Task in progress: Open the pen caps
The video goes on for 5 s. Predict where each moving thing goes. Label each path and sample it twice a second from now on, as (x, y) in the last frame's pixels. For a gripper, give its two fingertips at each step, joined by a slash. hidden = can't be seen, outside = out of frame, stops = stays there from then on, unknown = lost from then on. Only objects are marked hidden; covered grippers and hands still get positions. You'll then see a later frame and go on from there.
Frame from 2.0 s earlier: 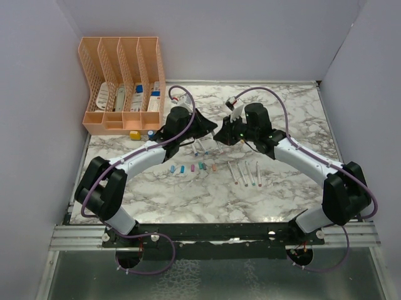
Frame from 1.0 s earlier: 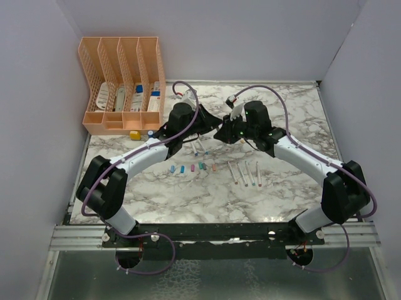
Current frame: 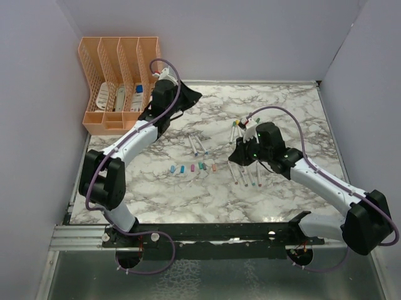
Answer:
white pen with pink tip: (234, 157) (235, 157) (224, 142) (216, 139) (213, 140) stops
robot's left gripper: (199, 95)/(200, 94) (197, 98)/(198, 97) (189, 104)/(190, 104) (179, 153)/(180, 153) (173, 163)/(174, 163) (168, 168)/(169, 168) (163, 172)/(165, 172) (162, 173)/(165, 173) (160, 174)/(166, 172) (159, 157)/(168, 155) (157, 156)/(167, 154)
robot's right gripper: (230, 157)/(232, 156) (232, 157)/(233, 156) (224, 146)/(225, 145) (209, 136)/(211, 136) (206, 138)/(208, 138) (205, 141)/(209, 139) (202, 137)/(209, 134) (207, 126)/(220, 121) (223, 123)/(238, 120) (224, 129)/(237, 127) (224, 137)/(236, 134)

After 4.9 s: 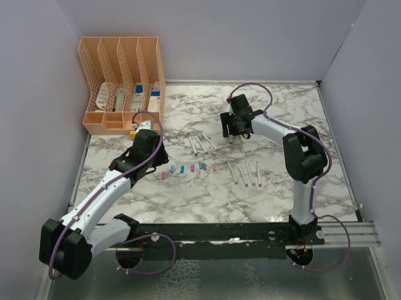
white pen with green tip: (232, 133) (232, 133) (228, 133) (226, 134) stops
robot's left gripper: (157, 157)/(167, 155) (157, 156)/(167, 154) (170, 139)/(180, 135) (204, 118)/(215, 113) (217, 117)/(227, 113) (215, 119)/(225, 115) (218, 123)/(224, 121) (219, 122)/(223, 121) (219, 122)/(223, 121) (221, 121)/(222, 120) (222, 120)/(223, 120)
robot's right gripper: (224, 135)/(236, 133) (228, 136)/(230, 136) (228, 137)/(229, 137) (223, 137)/(224, 137) (223, 139)/(224, 138) (224, 137)/(225, 136) (224, 136)/(225, 136) (224, 136)/(225, 136) (224, 136)/(225, 136) (225, 138)/(225, 137) (219, 139)/(230, 133)

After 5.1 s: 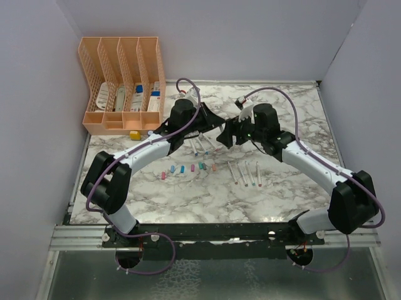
white pen with green tip: (224, 135) (229, 133) (235, 132) (232, 142) (225, 139) (220, 138) stops
robot's left gripper: (223, 121)/(224, 121) (225, 123)/(226, 122) (229, 113)/(230, 112) (204, 106)/(205, 105) (189, 146)/(190, 146) (179, 164)/(180, 164) (178, 161)/(179, 161) (177, 162)/(178, 161) (174, 157)/(176, 157) (161, 167)/(162, 167) (156, 173)/(157, 173)
robot's right gripper: (217, 138)/(229, 132) (221, 133)/(222, 133) (227, 132)/(229, 132) (228, 146)/(230, 145) (217, 134)/(218, 133) (215, 135)/(216, 135) (211, 136)/(219, 133) (212, 118)/(226, 113) (227, 125)/(242, 122) (227, 127)/(242, 124) (227, 129)/(242, 125)

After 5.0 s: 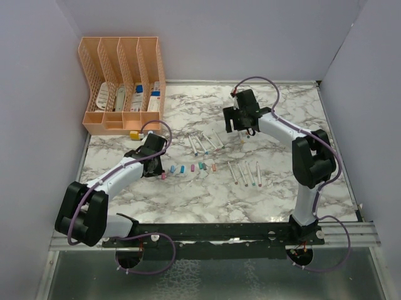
white pen with yellow tip: (240, 132) (240, 132) (238, 129) (235, 126) (232, 124) (230, 129) (230, 130) (230, 131) (230, 130) (230, 130) (237, 137)
robot's left gripper: (156, 173)/(157, 173) (152, 176)/(158, 175) (151, 155)/(158, 154) (159, 134)/(166, 132) (189, 125)/(199, 121) (218, 117)/(230, 113) (224, 119)/(232, 116) (228, 117)/(229, 117) (228, 117)/(229, 116) (229, 117)/(229, 116) (215, 91)/(216, 91)
robot's right gripper: (227, 129)/(242, 126) (227, 133)/(241, 130) (227, 132)/(240, 130) (233, 131)/(234, 131) (230, 119)/(231, 119) (228, 127)/(228, 126) (227, 127)/(228, 127) (227, 127)/(227, 127) (221, 130)/(231, 124) (225, 127)/(225, 127) (232, 143)/(232, 142)

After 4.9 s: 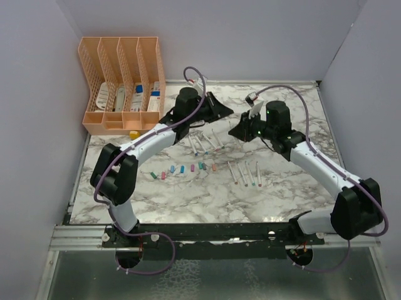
white pen with yellow tip: (236, 134) (240, 144) (239, 137) (236, 137) (234, 140) (232, 139) (229, 136) stops
robot's left gripper: (229, 110)/(230, 109) (200, 104)/(201, 104) (177, 144)/(178, 144) (174, 151)/(175, 151) (172, 155)/(176, 155) (169, 154)/(177, 152) (167, 140)/(176, 138) (163, 137)/(184, 132) (165, 135)/(185, 129) stops
robot's right gripper: (230, 132)/(231, 132) (234, 145)/(235, 145) (233, 129)/(235, 129) (230, 132)/(231, 132) (229, 134)/(230, 133) (226, 133)/(228, 132) (222, 132)/(232, 129) (232, 106)/(245, 104) (238, 118)/(252, 117) (239, 123)/(251, 123) (244, 122)/(245, 122)

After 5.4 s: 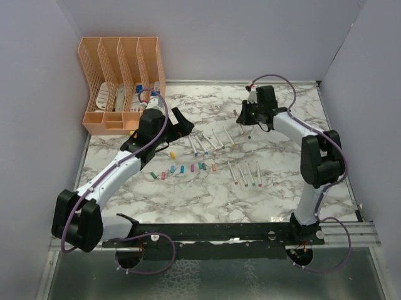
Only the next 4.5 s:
white pen with brown tip: (239, 122) (231, 126) (225, 131) (222, 133) (221, 133) (221, 133) (221, 133) (230, 144) (238, 150) (234, 138)
robot's left gripper: (176, 131)/(193, 125) (201, 120)/(216, 114) (214, 123)/(227, 118) (218, 119)/(224, 117) (221, 117)/(222, 117) (222, 118)/(223, 118) (224, 120)/(226, 119) (212, 98)/(213, 97) (197, 120)/(198, 119) (184, 144)/(185, 143)
robot's right gripper: (237, 121)/(238, 121) (229, 125)/(229, 124) (222, 126)/(223, 126) (219, 129)/(219, 128) (218, 130)/(219, 130) (215, 133)/(223, 128) (217, 131)/(217, 131) (225, 145)/(226, 144) (233, 144)/(234, 144) (229, 131)/(230, 131)

